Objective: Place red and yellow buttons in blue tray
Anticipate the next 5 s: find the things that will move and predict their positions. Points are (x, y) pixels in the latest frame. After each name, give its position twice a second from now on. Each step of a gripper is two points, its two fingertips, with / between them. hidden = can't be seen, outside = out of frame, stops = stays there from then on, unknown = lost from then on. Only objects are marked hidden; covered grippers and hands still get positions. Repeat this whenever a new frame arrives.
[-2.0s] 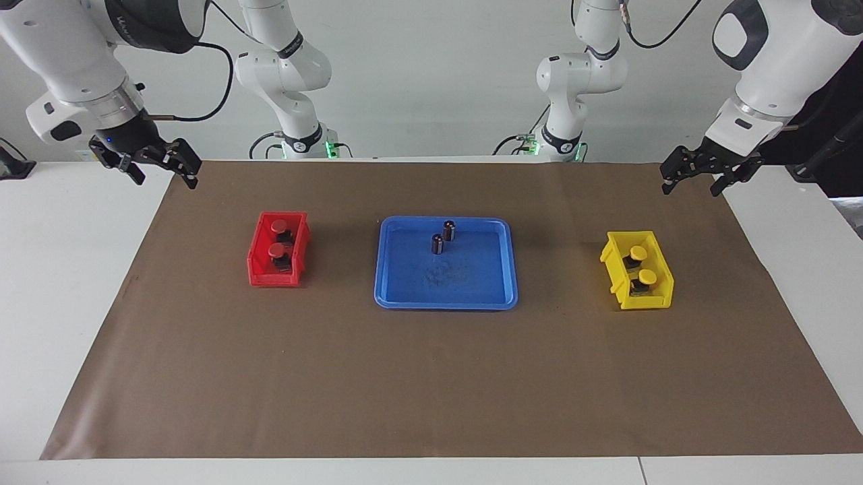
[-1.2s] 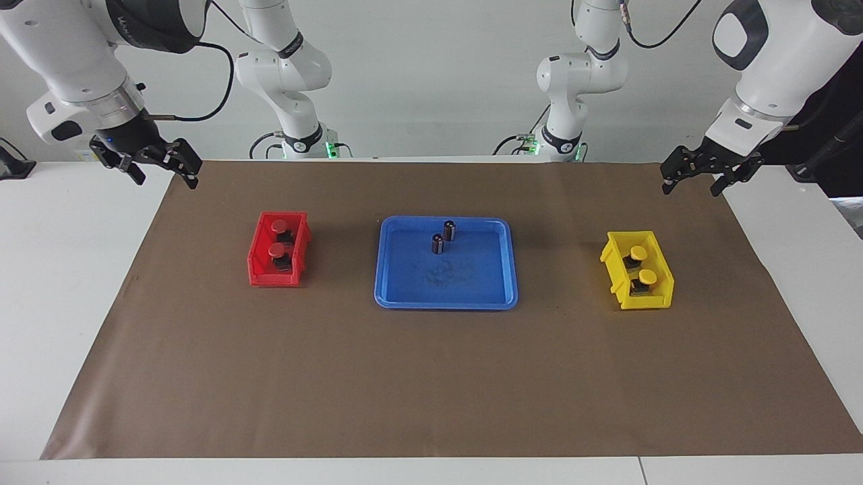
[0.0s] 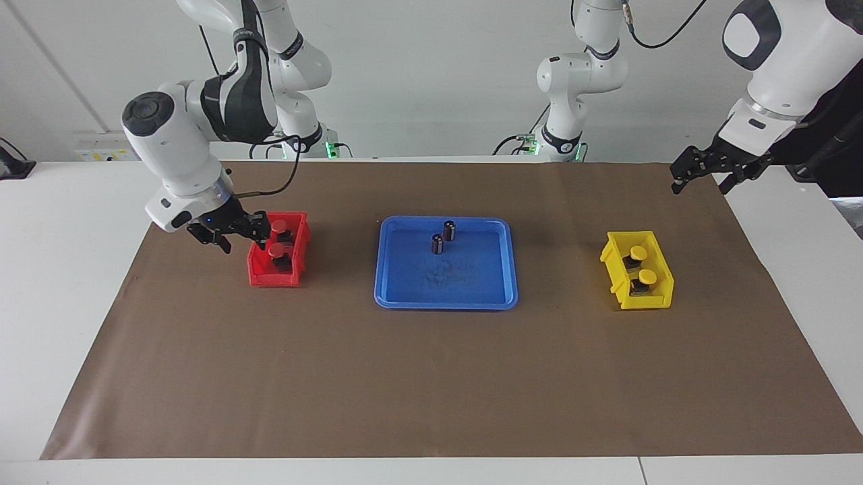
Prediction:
red push button: (279, 255) (279, 255) (279, 255) (279, 255) (279, 255) (276, 253) (269, 249) (325, 253) (420, 258) (435, 269) (433, 269)
robot's left gripper: (678, 191)/(722, 191) (688, 190)/(730, 188) (682, 192)/(725, 191) (672, 193)/(716, 193) (668, 193)/(712, 193) (668, 194)/(711, 194) (671, 214)/(712, 212) (652, 260)/(680, 256) (641, 279)/(668, 274) (637, 281)/(664, 276) (639, 282)/(654, 279)
robot's right gripper: (228, 249)/(261, 247) (255, 248)/(285, 245) (261, 250)/(288, 247) (260, 252)/(287, 250) (262, 255)/(286, 252) (267, 257)/(285, 255) (259, 247)/(276, 246) (327, 248)/(346, 247) (411, 261)/(428, 261) (426, 269)/(442, 269) (424, 269)/(444, 269)

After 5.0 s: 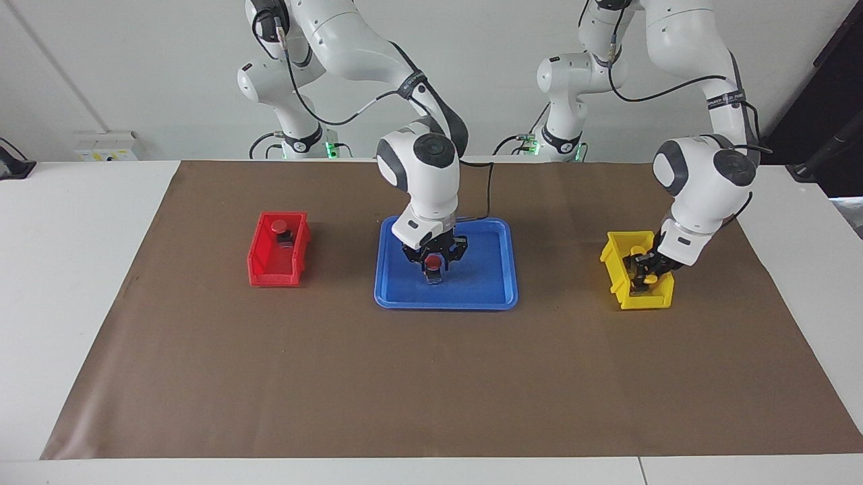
red push button: (282, 232) (282, 232) (282, 232) (282, 232) (282, 232) (282, 232) (282, 232) (281, 232) (282, 233) (313, 242) (373, 261)
yellow push button: (645, 282) (646, 262) (544, 270) (474, 262) (464, 268) stops
robot's left gripper: (639, 282)/(654, 279) (651, 256)/(668, 254) (536, 268)/(552, 263) (467, 260)/(483, 256) (458, 269)/(473, 265) (454, 266)/(479, 259) (535, 253)/(571, 243) (635, 246)/(673, 242) (637, 247)/(675, 246) (638, 252)/(674, 251) (629, 257)/(663, 255)
robot's right gripper: (424, 269)/(444, 269) (342, 265)/(385, 266) (249, 224)/(285, 223) (259, 228)/(288, 226) (265, 232)/(292, 231) (267, 233)/(293, 231) (267, 233)/(292, 231) (269, 232)/(292, 230) (270, 231)/(285, 229) (307, 236)/(324, 236) (366, 264)/(384, 265)

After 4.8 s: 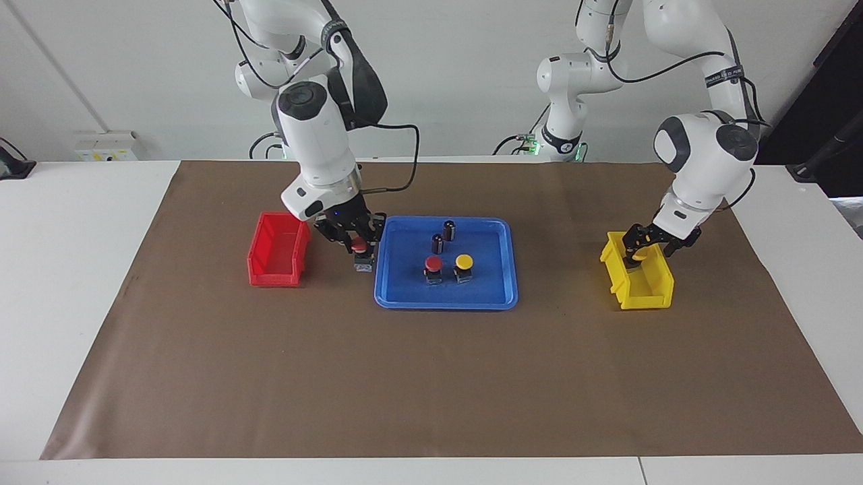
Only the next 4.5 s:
red push button: (361, 255) (390, 269) (396, 272) stops
yellow push button: (635, 257) (635, 257) (635, 257) (635, 257) (649, 249) (579, 251) (504, 258) (495, 267) stops
robot's left gripper: (630, 257)/(666, 255) (630, 258)/(660, 256) (626, 256)/(654, 255) (627, 256)/(642, 254) (644, 248)/(659, 246) (575, 243)/(592, 241) (494, 255)/(509, 253) (486, 263)/(501, 261) (487, 254)/(521, 247) (600, 229)/(639, 218)
robot's right gripper: (351, 250)/(369, 251) (389, 272)/(405, 272) (387, 270)/(404, 271) (345, 269)/(384, 274) (225, 226)/(270, 236) (130, 168)/(179, 173) (123, 166)/(172, 169) (132, 169)/(180, 172) (141, 168)/(190, 171) (145, 168)/(195, 170)

